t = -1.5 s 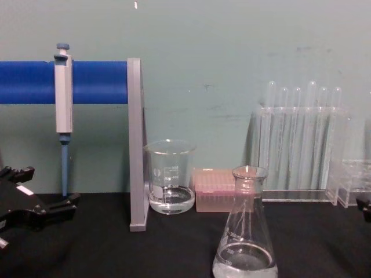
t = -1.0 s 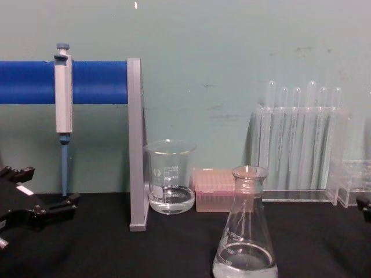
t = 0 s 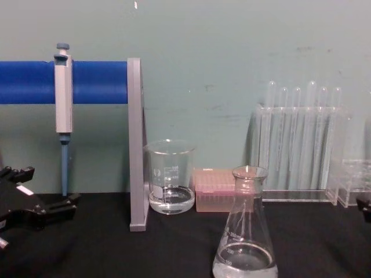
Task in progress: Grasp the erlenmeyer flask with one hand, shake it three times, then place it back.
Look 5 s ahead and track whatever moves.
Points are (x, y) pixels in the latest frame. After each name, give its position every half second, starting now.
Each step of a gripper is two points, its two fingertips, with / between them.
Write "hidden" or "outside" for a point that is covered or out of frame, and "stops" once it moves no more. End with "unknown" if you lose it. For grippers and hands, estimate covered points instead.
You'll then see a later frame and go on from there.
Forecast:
robot's right gripper: (362, 200)/outside (355, 189)/outside (336, 188)/outside (308, 197)/(343, 177) (267, 206)/(302, 185) (240, 203)/(277, 182) (229, 198)/(266, 178) (221, 199)/(257, 179) (220, 199)/(257, 179) (226, 196)/(251, 182) (230, 193)/(247, 184)

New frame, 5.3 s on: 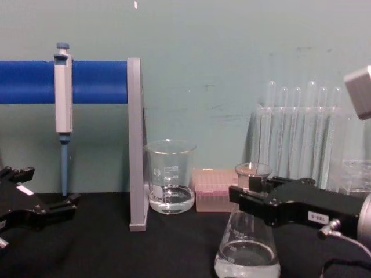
glass erlenmeyer flask: (249, 228) (256, 191) (265, 165) (270, 150) (267, 152) (267, 154) (252, 161) (231, 178) (212, 199) (198, 213) (227, 179)
robot's right gripper: (233, 190)/(250, 181) (243, 148)/(260, 141) (256, 103)/(274, 96) (258, 101)/(276, 95) (255, 104)/(273, 98) (255, 105)/(273, 100) (246, 109)/(263, 102) (208, 127)/(223, 118) (185, 151)/(196, 137) (179, 159)/(190, 143) (210, 125)/(225, 116)

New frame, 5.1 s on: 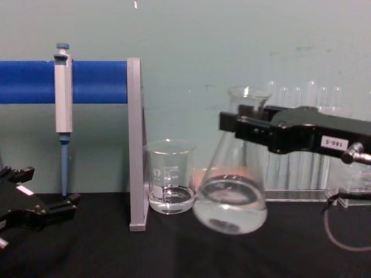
glass erlenmeyer flask: (236, 169) (286, 153) (315, 153) (322, 155) (300, 158) (252, 171) (232, 188) (212, 206) (195, 221) (199, 216) (220, 187)
robot's right gripper: (225, 117)/(241, 110) (278, 108)/(297, 103) (305, 110)/(325, 106) (313, 112)/(334, 109) (293, 114)/(313, 109) (244, 121)/(262, 114) (203, 135)/(219, 124) (183, 155)/(196, 140) (176, 166)/(188, 148) (180, 162)/(193, 145) (205, 133)/(220, 122)

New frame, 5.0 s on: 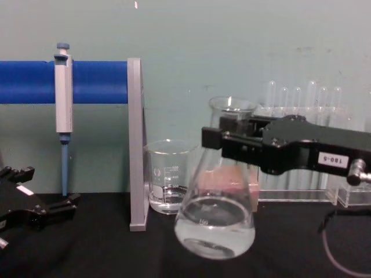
glass erlenmeyer flask: (220, 187) (261, 161) (311, 152) (337, 152) (333, 155) (305, 161) (273, 171) (253, 182) (245, 200) (234, 216) (223, 219)
robot's right gripper: (205, 133)/(220, 122) (253, 112)/(271, 106) (304, 107)/(325, 104) (334, 108)/(356, 107) (327, 112)/(348, 110) (298, 117)/(318, 115) (261, 125)/(280, 120) (241, 134)/(258, 127) (231, 153)/(248, 146) (219, 171)/(236, 163) (208, 176)/(225, 168)

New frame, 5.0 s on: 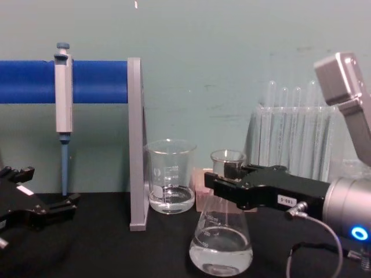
glass erlenmeyer flask: (223, 219) (219, 223) (219, 225) stops
robot's right gripper: (208, 176)/(225, 168) (203, 181)/(220, 173) (203, 184)/(220, 177) (204, 186)/(221, 179) (201, 190)/(225, 179) (195, 193)/(231, 176) (206, 197)/(242, 179) (235, 201)/(268, 181) (260, 183)/(292, 163) (292, 136)/(335, 128) (302, 167)/(346, 161)

